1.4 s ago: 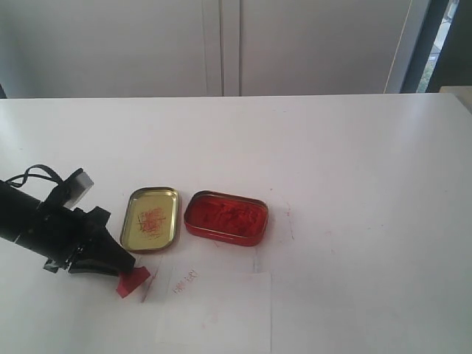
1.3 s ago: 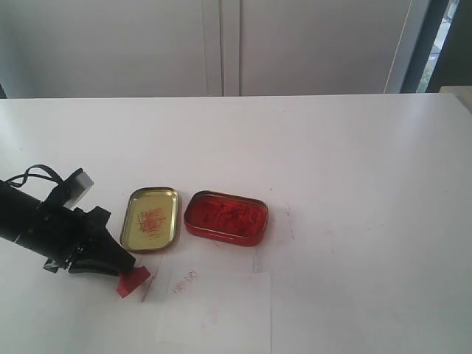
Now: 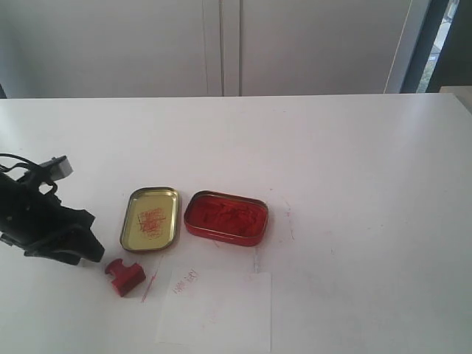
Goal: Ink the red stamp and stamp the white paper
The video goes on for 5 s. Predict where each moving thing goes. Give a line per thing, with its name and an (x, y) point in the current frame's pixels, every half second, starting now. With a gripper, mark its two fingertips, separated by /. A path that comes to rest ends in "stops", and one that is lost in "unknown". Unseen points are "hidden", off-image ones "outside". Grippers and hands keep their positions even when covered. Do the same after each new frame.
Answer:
robot's left gripper: (79, 264)/(106, 256) (86, 242)/(88, 242) (78, 242)/(81, 241) (38, 217)/(41, 217) (37, 211)/(40, 211) (37, 210)/(40, 211) (17, 172)/(20, 173) outside outside outside outside

